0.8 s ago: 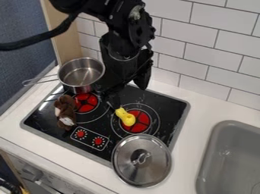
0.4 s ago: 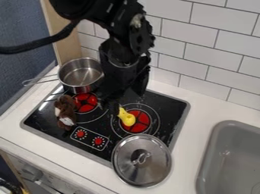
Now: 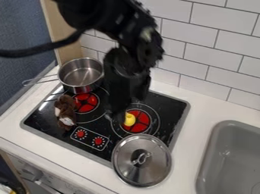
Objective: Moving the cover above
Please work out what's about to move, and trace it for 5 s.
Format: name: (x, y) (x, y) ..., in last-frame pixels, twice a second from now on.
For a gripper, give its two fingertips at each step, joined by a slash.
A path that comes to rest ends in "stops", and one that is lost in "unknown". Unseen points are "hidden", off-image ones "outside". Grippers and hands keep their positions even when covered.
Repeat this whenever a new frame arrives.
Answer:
round steel pot lid: (141, 161) (141, 161) (141, 161) (142, 160) (144, 160) (145, 159) (141, 149) (132, 131) (147, 104) (162, 97) (170, 103)
black robot gripper: (120, 123)/(141, 103) (131, 145)/(147, 125) (142, 167)/(153, 147) (147, 174)/(155, 157) (148, 171)/(152, 158) (148, 169)/(150, 160) (139, 159)/(143, 150) (128, 137)/(132, 130) (143, 109)/(147, 102) (159, 100)/(162, 94) (168, 105)/(171, 99)

